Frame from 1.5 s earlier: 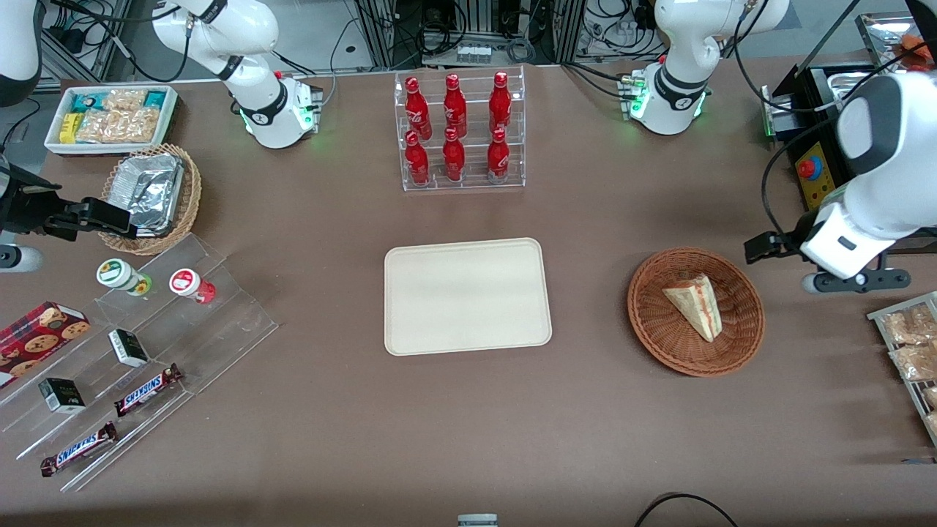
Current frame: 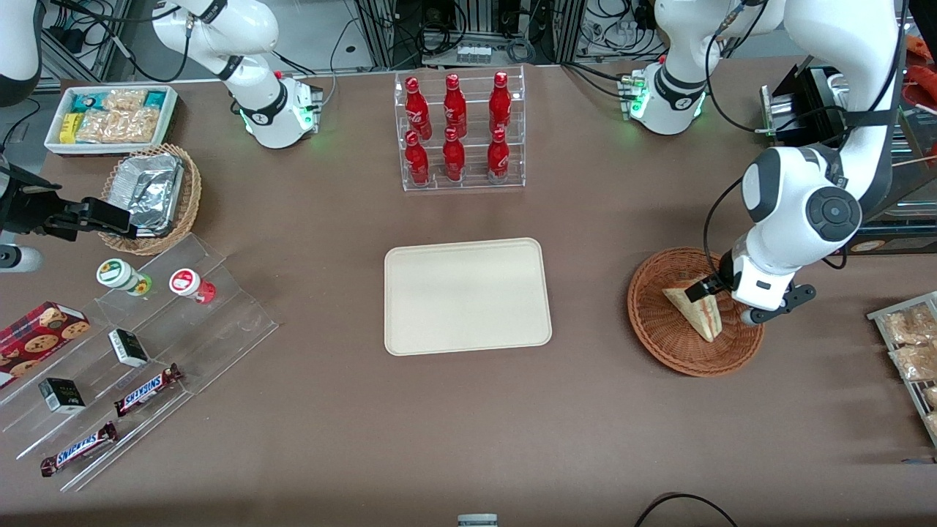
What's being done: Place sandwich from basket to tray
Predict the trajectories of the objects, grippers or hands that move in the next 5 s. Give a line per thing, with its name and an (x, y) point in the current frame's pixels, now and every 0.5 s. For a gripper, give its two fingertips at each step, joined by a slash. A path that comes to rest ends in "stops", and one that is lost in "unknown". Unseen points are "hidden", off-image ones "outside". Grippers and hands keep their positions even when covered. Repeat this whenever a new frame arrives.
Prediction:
triangular sandwich: (697, 306) (697, 306) (697, 306) (697, 306) (697, 307) (689, 311) (658, 314) (598, 315) (530, 316) (488, 310) (475, 306)
gripper: (692, 297)/(728, 280) (687, 300)/(722, 282) (682, 301)/(715, 283) (680, 301)/(708, 284) (687, 297)/(697, 291) (691, 296)/(697, 293) (653, 294)/(660, 291) (598, 294)/(606, 293) (526, 294)/(534, 294) (484, 292)/(491, 291) (466, 284)/(473, 284)

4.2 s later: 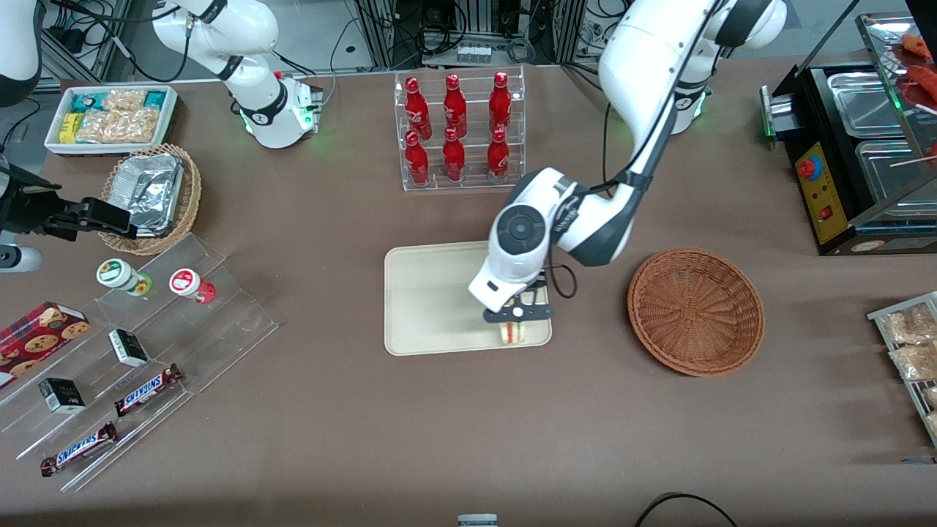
triangular sandwich: (508, 313) (477, 309) (473, 305) (469, 301) stops
gripper: (507, 293)/(514, 292) (474, 290)/(481, 290) (465, 282)/(472, 282) (464, 281)/(470, 280) (461, 280)/(472, 279) (445, 283)/(481, 280) (440, 282)/(481, 278) (472, 300)/(517, 293) (540, 310)/(588, 308) (632, 295)/(682, 300) (700, 262)/(753, 266)

